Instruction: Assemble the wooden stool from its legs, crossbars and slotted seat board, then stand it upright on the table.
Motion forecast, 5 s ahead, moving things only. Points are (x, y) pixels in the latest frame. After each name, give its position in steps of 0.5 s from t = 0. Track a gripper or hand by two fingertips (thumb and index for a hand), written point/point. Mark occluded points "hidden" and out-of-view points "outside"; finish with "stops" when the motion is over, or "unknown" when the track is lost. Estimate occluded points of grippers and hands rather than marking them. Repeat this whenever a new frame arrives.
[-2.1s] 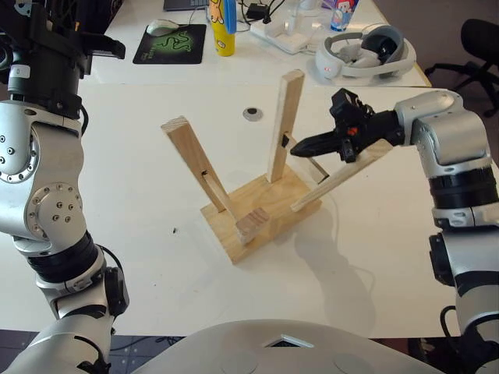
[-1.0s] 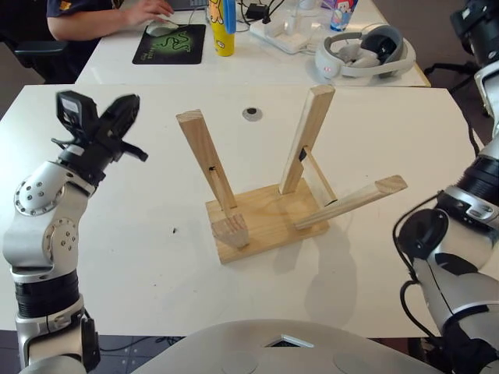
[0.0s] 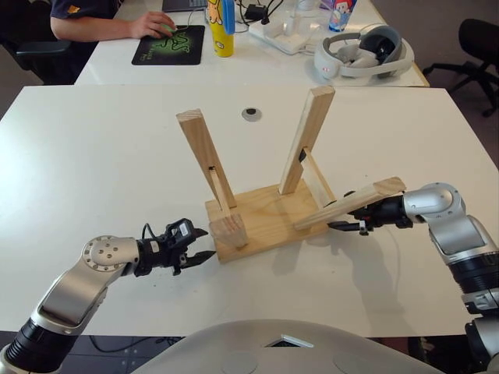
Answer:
wooden stool: (271, 196) (251, 175) (252, 164) (252, 164) (254, 176) (258, 198) (260, 209) (260, 207) (261, 208) (262, 210) (262, 214)
left gripper: (208, 233)/(216, 252) (182, 202)/(193, 217) (186, 189)/(196, 206) (170, 169)/(183, 185) (186, 193)/(194, 207) (199, 211)/(200, 231) (199, 202)/(201, 225) (195, 185)/(203, 200) (213, 182)/(221, 195) (221, 186)/(227, 196) (222, 201)/(227, 209)
right gripper: (331, 207)/(327, 225) (309, 212)/(304, 227) (308, 196)/(303, 210) (317, 155)/(316, 173) (302, 185)/(306, 203) (297, 221)/(303, 237) (305, 218)/(308, 232) (313, 191)/(311, 204) (304, 195)/(298, 206) (299, 200)/(293, 209) (296, 209)/(291, 215)
hand on the left: (161, 36)/(172, 34) (160, 36)/(172, 34) (160, 36)/(172, 34) (160, 36)/(172, 34) (160, 36)/(172, 35) (161, 38)/(172, 36) (147, 30)/(156, 26) (126, 16)/(133, 9) (108, 24)/(113, 25) (100, 31)/(104, 36) (101, 33)/(104, 37)

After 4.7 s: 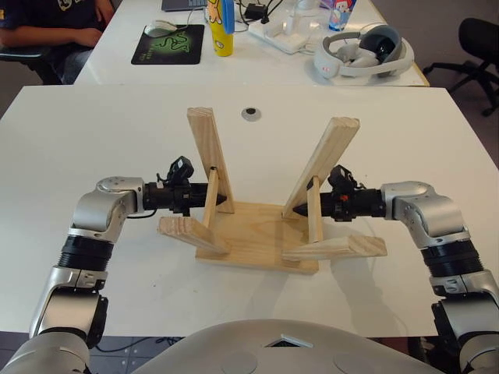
wooden stool: (262, 212) (262, 215) (256, 207) (239, 182) (231, 172) (228, 171) (227, 171) (228, 171) (232, 170) (236, 169) (245, 150)
left gripper: (222, 189)/(227, 199) (222, 209)/(227, 216) (216, 214)/(221, 220) (201, 198)/(203, 204) (172, 194)/(178, 202) (134, 197)/(146, 208) (130, 202)/(144, 218) (164, 206)/(175, 229) (175, 210)/(185, 229) (181, 216)/(188, 228) (181, 202)/(186, 212)
right gripper: (298, 203)/(293, 210) (294, 214)/(290, 219) (295, 216)/(291, 221) (304, 206)/(300, 212) (310, 201)/(306, 210) (314, 198)/(310, 213) (304, 205)/(301, 222) (283, 214)/(279, 233) (278, 213)/(274, 230) (284, 216)/(280, 226) (303, 199)/(297, 206)
hand on the left: (100, 34)/(103, 38) (101, 32)/(104, 36) (102, 31)/(105, 35) (102, 32)/(105, 36) (102, 32)/(105, 36) (103, 31)/(106, 35) (104, 31)/(107, 35) (104, 31)/(107, 35) (104, 31)/(107, 35) outside (114, 13)/(119, 5)

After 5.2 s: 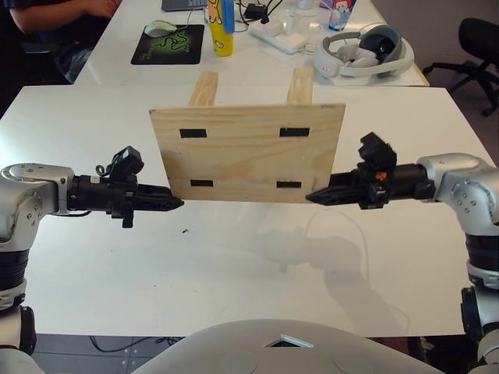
wooden stool: (249, 140) (252, 128) (255, 116) (257, 104) (269, 114) (276, 119) stops
left gripper: (180, 195)/(185, 203) (194, 155)/(198, 162) (207, 116)/(211, 120) (221, 76)/(225, 79) (210, 81)/(213, 84) (186, 73)/(189, 76) (155, 89)/(158, 92) (153, 148)/(157, 148) (167, 166)/(171, 165) (168, 160)/(171, 159) (168, 156)/(171, 156)
right gripper: (311, 190)/(305, 197) (311, 143)/(307, 141) (312, 95)/(309, 85) (312, 48)/(311, 29) (334, 74)/(328, 54) (366, 83)/(358, 59) (379, 96)/(389, 78) (351, 140)/(376, 139) (336, 159)/(343, 158) (338, 156)/(340, 156) (335, 154)/(338, 154)
hand on the left: (114, 13)/(119, 5) (114, 11)/(120, 4) (114, 10)/(120, 3) (114, 8)/(120, 2) (113, 13)/(119, 7) (113, 15)/(119, 7) (133, 22)/(141, 16) (162, 36)/(172, 32) stops

